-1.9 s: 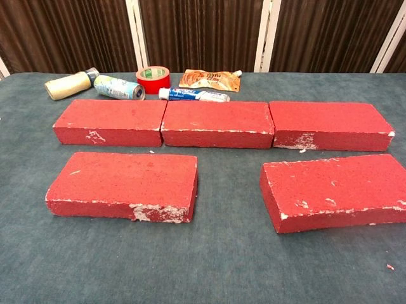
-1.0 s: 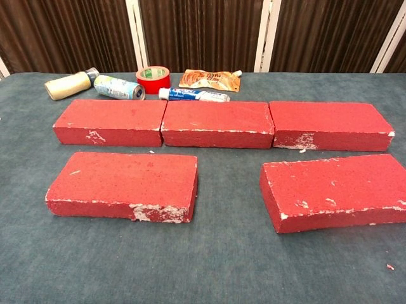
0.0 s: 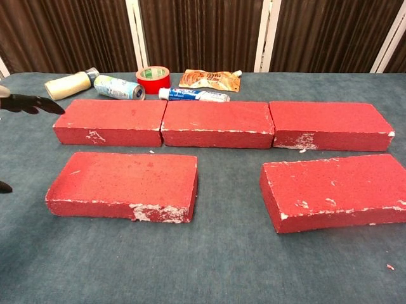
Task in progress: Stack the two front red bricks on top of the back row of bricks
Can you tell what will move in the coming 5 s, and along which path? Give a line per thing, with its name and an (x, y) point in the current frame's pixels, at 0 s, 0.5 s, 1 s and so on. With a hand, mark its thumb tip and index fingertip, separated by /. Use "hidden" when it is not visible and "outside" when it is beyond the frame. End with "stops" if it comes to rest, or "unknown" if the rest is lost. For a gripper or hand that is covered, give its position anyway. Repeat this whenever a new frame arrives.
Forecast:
red brick with large white patch: (124, 186) (124, 186) (124, 186) (124, 186) (124, 186) (124, 186) (124, 185) (123, 183) (120, 180) (111, 168) (95, 132)
left robot hand: (11, 190)/(63, 113) (47, 192)/(89, 115) (66, 215)/(103, 140) (101, 213)/(131, 141) (128, 210)/(154, 142) (137, 210)/(160, 145) (138, 210)/(159, 148) (135, 211)/(155, 150) (127, 208)/(148, 149) (118, 195)/(138, 137) (104, 161)/(125, 101)

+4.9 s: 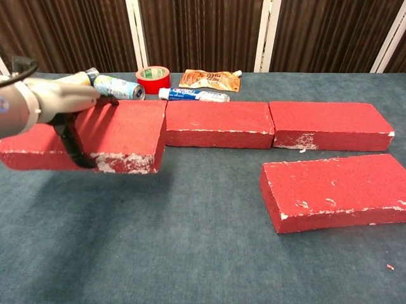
red brick with large white patch: (86, 136) (131, 120) (147, 105) (155, 97) (153, 98) (149, 102) (147, 105) stops
left robot hand: (95, 166)/(117, 105) (141, 143)/(158, 89) (156, 125)/(170, 78) (165, 115)/(176, 73) (163, 115)/(173, 76) (158, 119)/(170, 79) (156, 121)/(168, 82) stops

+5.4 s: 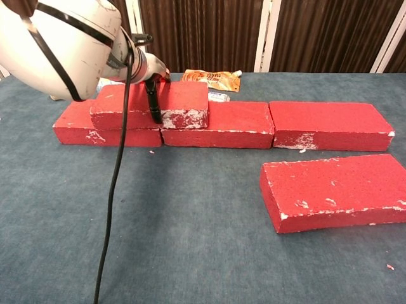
left robot hand: (159, 122)/(169, 82) (160, 123)/(171, 83) (162, 123)/(173, 84) (163, 123)/(173, 83) (164, 123)/(174, 83) (164, 125)/(175, 83) (167, 120)/(180, 75) (128, 123)/(144, 74) (78, 121)/(94, 73) (45, 105)/(56, 50) (34, 104)/(42, 48)
right robot hand: outside outside outside outside outside outside outside outside (405, 95)/(365, 33) (389, 167)/(337, 91) (381, 215)/(322, 133)

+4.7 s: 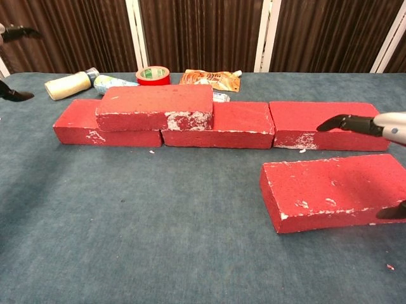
red brick with small white chips: (343, 193) (343, 193) (343, 193) (343, 193) (343, 193) (346, 196) (355, 193) (388, 150) (396, 94) (373, 73) (334, 86)
left robot hand: (33, 96)/(41, 36) (35, 110)/(43, 56) (35, 119)/(43, 69) (33, 121)/(40, 70) (31, 120)/(37, 70) (30, 117)/(36, 66) (34, 92)/(34, 35) (21, 107)/(25, 53) (25, 109)/(31, 58) stops
right robot hand: (377, 215)/(318, 129) (383, 215)/(325, 136) (380, 215)/(322, 143) (365, 218)/(307, 152) (357, 223)/(299, 158) (357, 225)/(299, 160) (363, 221)/(306, 150) (402, 180)/(341, 102) (402, 116)/(353, 52) (374, 92)/(336, 35) (335, 103)/(303, 49)

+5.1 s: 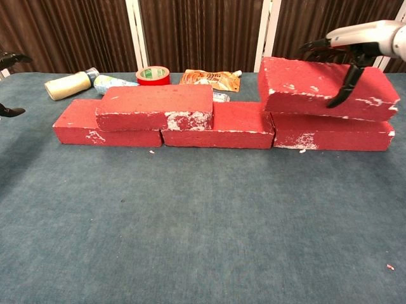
red brick with large white patch: (155, 108) (155, 108) (155, 108) (155, 108) (155, 108) (154, 108) (148, 108) (148, 108) (148, 108) (147, 108) (143, 108)
red brick with small white chips: (327, 89) (301, 96) (292, 98) (287, 101) (280, 105) (274, 104) (268, 106) (268, 107) (267, 106) (265, 106) (262, 106)
left robot hand: (25, 111)/(32, 60) (24, 110)/(32, 60) (24, 110)/(31, 60) (22, 110)/(29, 60) (20, 111)/(27, 62) (20, 112)/(27, 62) (17, 113)/(24, 63) stops
right robot hand: (327, 106)/(297, 52) (302, 112)/(274, 62) (292, 112)/(262, 68) (286, 115)/(258, 72) (278, 118)/(251, 75) (272, 117)/(246, 75) (266, 119)/(239, 78) (265, 120)/(240, 80) (264, 119)/(238, 79) (262, 118)/(237, 79) (258, 118)/(234, 80)

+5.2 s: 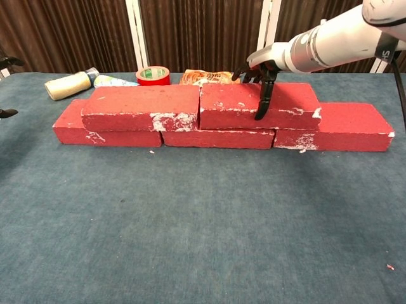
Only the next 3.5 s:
left robot hand: (17, 111)/(23, 63) (15, 112)/(22, 64) (12, 112)/(19, 64) (10, 113)/(17, 64) (8, 113)/(15, 65) (7, 115)/(13, 66) (11, 118)/(17, 69) outside
right robot hand: (256, 118)/(233, 80) (256, 119)/(232, 80) (254, 118)/(230, 80) (248, 118)/(226, 79) (243, 118)/(222, 78) (253, 115)/(229, 73) (289, 102)/(261, 50) outside

